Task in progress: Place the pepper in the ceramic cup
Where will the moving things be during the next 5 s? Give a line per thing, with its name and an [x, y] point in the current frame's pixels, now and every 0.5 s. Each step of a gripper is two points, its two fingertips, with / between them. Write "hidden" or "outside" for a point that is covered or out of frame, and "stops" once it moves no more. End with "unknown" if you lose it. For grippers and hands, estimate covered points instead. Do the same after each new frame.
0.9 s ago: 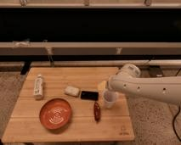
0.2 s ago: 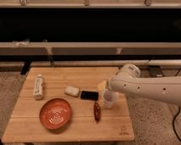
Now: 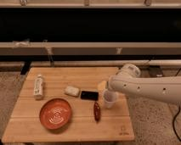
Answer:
dark red pepper: [97, 112] [97, 112] [97, 112] [97, 112] [97, 112] [97, 112] [97, 112] [97, 112] [97, 112] [95, 112] [92, 113]
robot's right gripper: [99, 87]/[119, 86] [99, 87]/[119, 86] [99, 87]/[119, 86] [96, 95]/[117, 92] [94, 113]/[115, 107] [86, 120]/[106, 112] [82, 119]/[100, 112] [81, 117]/[99, 110] [83, 113]/[100, 108] [84, 113]/[99, 108] [89, 110]/[92, 110]

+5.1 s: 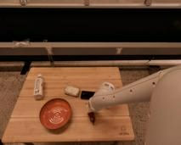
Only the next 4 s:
dark red pepper: [91, 114] [89, 107] [96, 99] [104, 91] [111, 85] [113, 87] [114, 89] [112, 93] [109, 97]
robot's right gripper: [90, 110]/[91, 110] [89, 104]/[90, 104] [92, 87]/[93, 87] [104, 78]/[105, 78] [112, 82]/[114, 82] [108, 84]/[119, 86] [107, 84]/[124, 87] [107, 83]/[123, 86] [104, 79]/[120, 79]

